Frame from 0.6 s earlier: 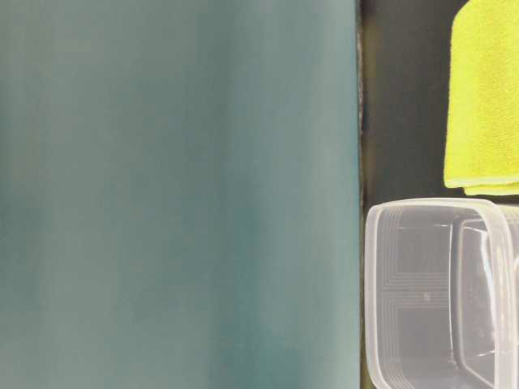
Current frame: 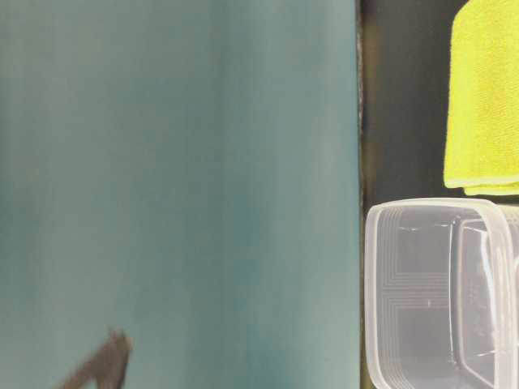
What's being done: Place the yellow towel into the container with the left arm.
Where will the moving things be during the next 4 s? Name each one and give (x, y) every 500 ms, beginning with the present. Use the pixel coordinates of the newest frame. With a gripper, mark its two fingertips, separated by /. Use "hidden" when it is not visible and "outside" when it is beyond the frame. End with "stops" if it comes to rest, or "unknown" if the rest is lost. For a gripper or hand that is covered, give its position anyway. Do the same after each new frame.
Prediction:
yellow towel: (491, 96) (491, 96) (491, 96) (493, 92) (495, 88) (441, 96) (272, 210) (337, 313) (397, 303)
black robot gripper: (127, 337)/(114, 331) (240, 212)/(232, 204) (353, 87)/(350, 76) (435, 79)/(434, 65) (517, 73)/(517, 55) (443, 85)/(441, 79) (240, 224)/(238, 218) (306, 340)/(304, 332) (365, 327)/(363, 319)

